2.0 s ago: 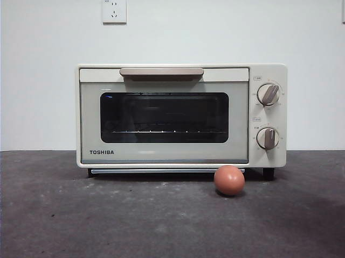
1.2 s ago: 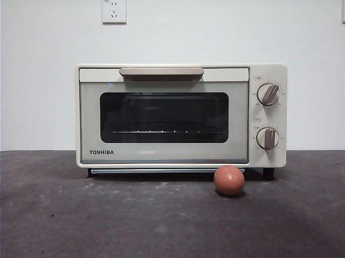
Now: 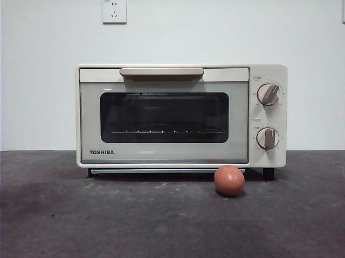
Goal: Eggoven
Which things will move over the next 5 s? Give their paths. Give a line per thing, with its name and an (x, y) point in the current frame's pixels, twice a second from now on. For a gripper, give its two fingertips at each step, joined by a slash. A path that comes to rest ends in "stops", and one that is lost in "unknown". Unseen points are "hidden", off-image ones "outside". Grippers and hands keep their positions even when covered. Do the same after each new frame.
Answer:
brown egg: (229, 180) (229, 180) (229, 180) (229, 180) (229, 180) (229, 180) (231, 180) (239, 126) (272, 40) (298, 0) (304, 0)
left gripper: outside outside outside outside outside outside outside (55, 27)/(58, 22) (104, 34)/(107, 30) (138, 61)/(140, 57) (153, 76)/(156, 73)
right gripper: outside outside (280, 44)/(314, 75) (235, 114)/(272, 128) (215, 161)/(252, 167) (209, 181)/(246, 185) (211, 187)/(245, 188) (217, 132)/(253, 133) (244, 44)/(274, 59) (268, 1)/(297, 16) (274, 0)/(303, 7)

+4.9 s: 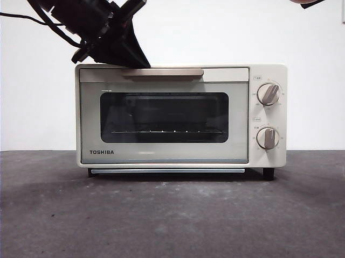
brown egg: (304, 0) (304, 0) (298, 6) (253, 54) (223, 96) (225, 117) (225, 126) stops
oven door with window and handle: (164, 116) (163, 122) (160, 134) (159, 160) (158, 178) stops
left gripper: (147, 69)/(150, 67) (168, 91)/(171, 88) (177, 119)/(181, 114) outside outside outside outside outside outside outside outside
right gripper: (274, 0)/(303, 7) (274, 0)/(303, 7) (269, 6)/(298, 13) (228, 56)/(261, 61) (202, 99)/(236, 102) (206, 123)/(238, 124) (206, 131)/(237, 132) (204, 129)/(236, 131) (201, 123)/(234, 125) (203, 120)/(235, 122) (215, 83)/(244, 88)

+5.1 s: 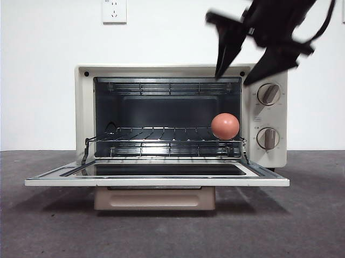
brown egg: (225, 126) (225, 126) (225, 126) (225, 126) (227, 124) (225, 118) (219, 120) stops
oven door with window and handle: (158, 178) (158, 178) (158, 178) (159, 178) (161, 170) (165, 138) (166, 115) stops
left gripper: outside (37, 32)/(40, 27) (35, 133)/(38, 130) (52, 197)/(55, 192) (65, 184)/(68, 180) (80, 152)/(82, 148) (94, 94)/(96, 91) (73, 54)/(74, 50) (33, 38)/(37, 33) outside outside
right gripper: (217, 78)/(245, 84) (252, 0)/(284, 11) outside outside outside outside outside outside outside outside outside

